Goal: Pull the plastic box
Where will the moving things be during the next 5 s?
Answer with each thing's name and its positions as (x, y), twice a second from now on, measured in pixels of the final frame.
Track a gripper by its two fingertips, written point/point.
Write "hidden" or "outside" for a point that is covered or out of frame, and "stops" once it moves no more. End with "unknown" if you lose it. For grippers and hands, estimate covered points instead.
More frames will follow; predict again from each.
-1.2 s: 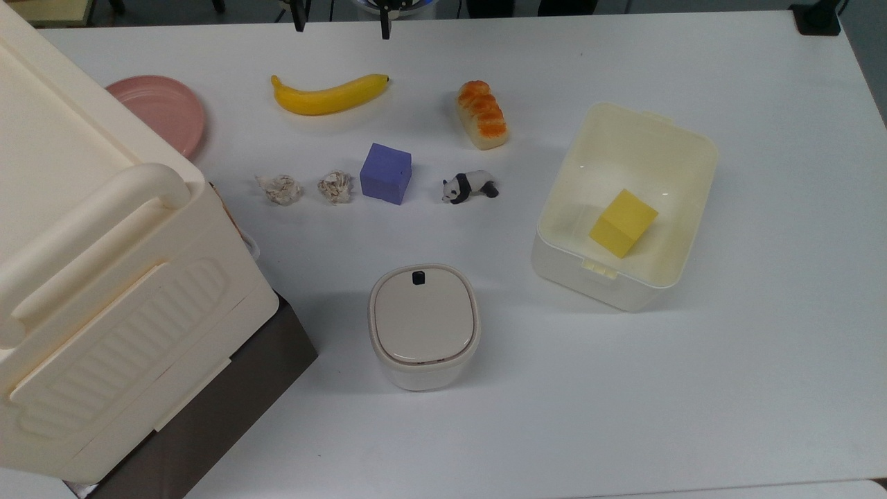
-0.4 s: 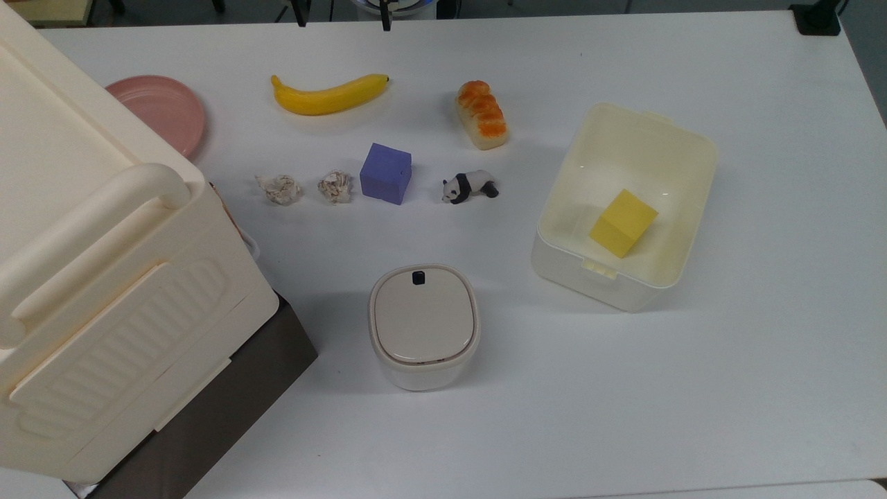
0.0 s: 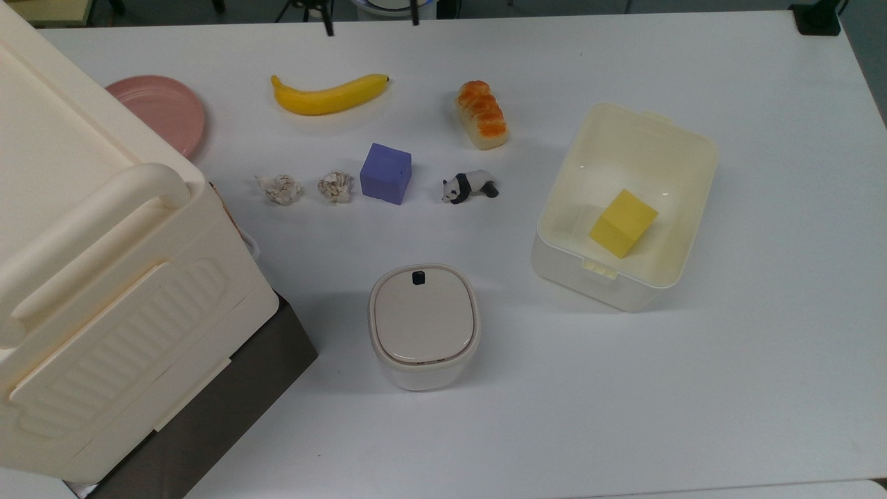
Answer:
translucent plastic box: (625, 207) (625, 207) (625, 207) (625, 207) (625, 207) (622, 206) (607, 202) (585, 196) (546, 188) (517, 182) (516, 182)
yellow cube: (624, 223) (624, 223) (624, 223) (624, 223) (624, 223) (620, 222) (607, 218) (587, 212) (552, 204) (525, 199) (523, 198)
toy panda: (470, 187) (470, 187) (470, 187) (470, 187) (470, 187) (470, 187) (470, 187) (470, 187) (455, 185) (439, 182) (438, 182)
robot gripper: (330, 35)/(416, 25) (421, 73)/(482, 32) (542, 134)/(575, 79) (612, 176)/(637, 121) (618, 190)/(642, 135) (577, 187)/(603, 133) (545, 182)/(573, 129) (523, 177)/(553, 125) (482, 172)/(513, 121) (457, 166)/(493, 117) (466, 130)/(528, 105)

